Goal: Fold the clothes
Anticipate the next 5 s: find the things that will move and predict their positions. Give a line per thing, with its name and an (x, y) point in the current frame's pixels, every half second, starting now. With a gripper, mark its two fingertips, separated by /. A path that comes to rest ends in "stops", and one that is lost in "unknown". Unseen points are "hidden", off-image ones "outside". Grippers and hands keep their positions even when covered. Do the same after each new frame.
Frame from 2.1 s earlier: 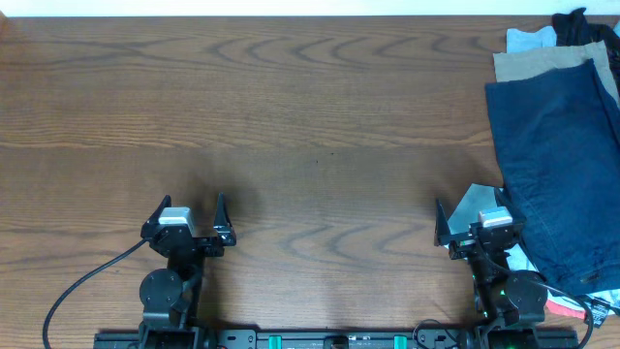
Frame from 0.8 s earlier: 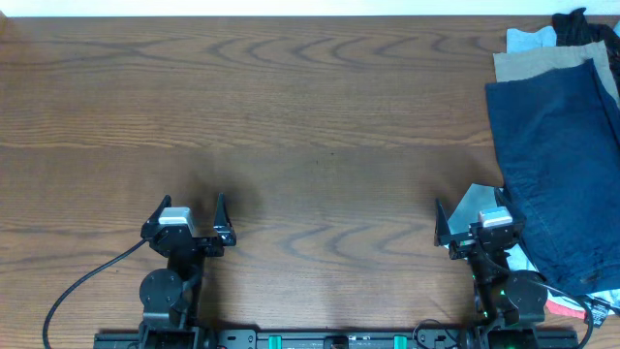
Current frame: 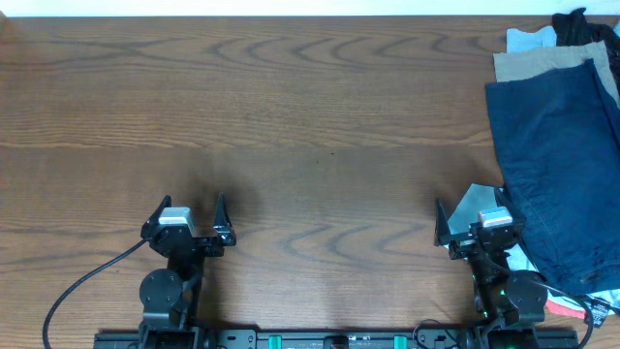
robot's left gripper: (171, 197)/(221, 196) (172, 198)/(221, 196) (173, 205)/(223, 201) (184, 208)/(233, 204) (188, 213)/(236, 208) stops
robot's right gripper: (438, 200)/(492, 189) (438, 200)/(491, 191) (446, 184)/(500, 177) (448, 155)/(498, 152) (480, 142)/(510, 145) (485, 146)/(506, 148) (510, 150)/(510, 150) (488, 118)/(488, 118) (442, 118)/(486, 118) (481, 143)/(504, 145) (510, 155)/(510, 155)

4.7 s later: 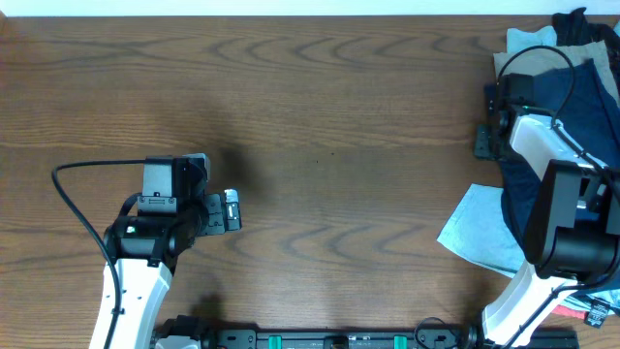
dark blue shorts: (564, 174) (563, 173) (543, 162) (511, 150) (498, 146) (498, 146) (454, 153) (409, 160) (407, 161) (407, 161) (378, 160)
robot's left gripper: (189, 210)/(237, 205) (189, 209)/(237, 205) (189, 209)/(237, 205) (189, 205)/(237, 201) (190, 208)/(236, 196) (191, 210)/(236, 196) (191, 211)/(236, 197) (191, 212)/(236, 196) (225, 224)/(263, 206) (268, 233)/(305, 218) (259, 218)/(260, 217)
robot's right gripper: (490, 150)/(511, 153) (510, 156)/(510, 156) (485, 96)/(485, 96) (360, 112)/(386, 108) (398, 175)/(439, 169) (402, 226)/(428, 222) (367, 209)/(367, 209) (306, 216)/(333, 205) (374, 189)/(420, 185) (403, 190)/(451, 192) (420, 195)/(468, 199)

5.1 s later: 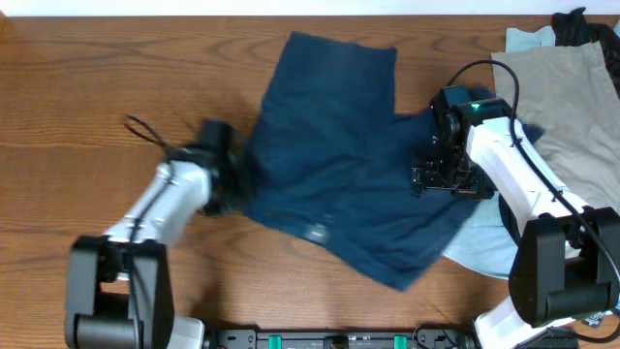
dark blue shorts: (371, 160) (334, 157) (298, 154) (268, 151) (267, 151) (267, 151) (284, 162) (307, 176) (317, 176) (310, 155) (303, 138)
robot's left gripper: (237, 193)/(238, 193) (157, 175)/(195, 145) (200, 254)/(241, 227) (221, 273)/(249, 233) (224, 275)/(238, 251) (219, 263)/(222, 258) (226, 262)/(226, 261) (244, 261)/(245, 260) (245, 246)/(245, 245) (222, 202)/(223, 201) (198, 171)/(198, 170)
robot's right gripper: (421, 195)/(469, 198) (418, 191)/(466, 195) (394, 200)/(438, 217) (393, 200)/(429, 229) (403, 197)/(434, 228) (412, 209)/(428, 227) (429, 215)/(429, 215) (481, 220)/(481, 220) (502, 178)/(502, 178) (455, 93)/(455, 93) (401, 58)/(402, 58)

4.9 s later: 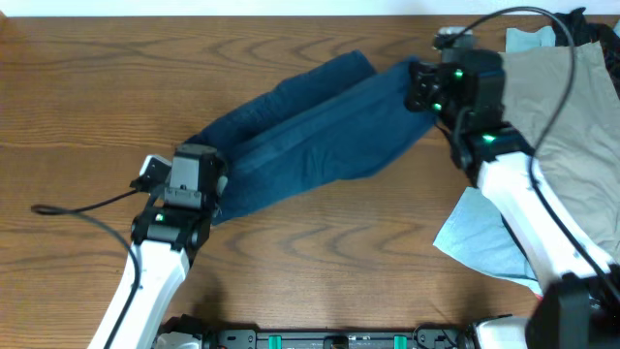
dark blue shorts: (303, 139) (300, 135) (296, 133) (305, 136) (325, 141) (327, 146) (318, 154) (311, 192) (324, 183) (329, 177) (320, 175)
robot's left gripper: (201, 180)/(201, 179) (180, 172)/(190, 140) (183, 199)/(202, 165) (187, 191)/(214, 160) (203, 186)/(230, 159) (241, 185)/(241, 185) (229, 177)/(230, 176) (247, 143)/(248, 143) (251, 151)/(252, 150) (247, 146)/(248, 146) (257, 133)/(258, 133)
robot's right gripper: (409, 63)/(409, 63) (363, 82)/(404, 82) (381, 116)/(395, 115) (401, 160)/(411, 160) (421, 169)/(440, 170) (407, 143)/(431, 144) (358, 178)/(362, 177) (270, 236)/(275, 232) (335, 197)/(353, 194) (415, 189)/(429, 188) (386, 194)/(386, 194)

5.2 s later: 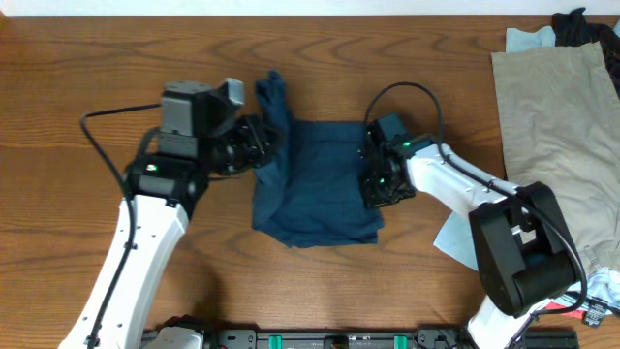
dark blue shorts: (314, 175) (310, 185) (312, 187) (307, 185) (238, 167) (170, 148) (115, 157) stops
robot's left gripper: (285, 137)/(285, 136) (328, 164)/(329, 163) (285, 155)/(301, 150) (243, 171)/(276, 164) (257, 172)/(258, 171) (115, 160)/(118, 155) (103, 206)/(115, 160) (194, 184)/(230, 159) (210, 224)/(257, 219) (193, 211)/(247, 211) (177, 220)/(233, 220)
robot's right gripper: (369, 201)/(369, 201) (352, 208)/(360, 206) (422, 196)/(435, 196) (422, 184)/(436, 185) (418, 185)/(433, 186) (418, 185)/(433, 186) (418, 183)/(432, 184) (401, 178)/(439, 182) (421, 188)/(466, 200) (428, 176)/(476, 181) (460, 197)/(518, 197)

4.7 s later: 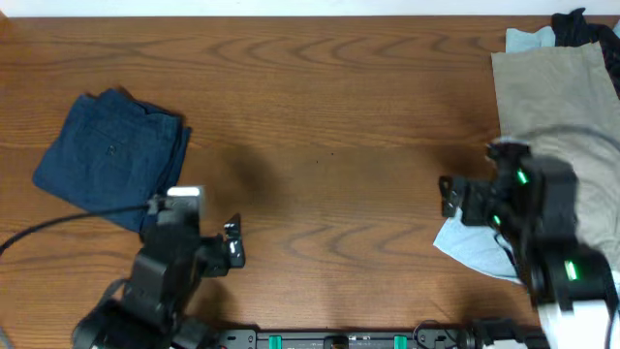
robot's left gripper: (182, 218)/(238, 218) (177, 220)/(233, 220) (177, 220)/(232, 220) (177, 221)/(232, 220) (176, 221)/(232, 220) (176, 221)/(232, 220) (176, 221)/(232, 220) (175, 221)/(230, 219) (145, 244)/(196, 225) (156, 193)/(206, 186) (166, 199)/(214, 193)
robot's right gripper: (444, 180)/(496, 181) (461, 206)/(519, 207) (457, 234)/(513, 236) (461, 229)/(519, 226) (451, 189)/(508, 183) (442, 198)/(497, 190) stops

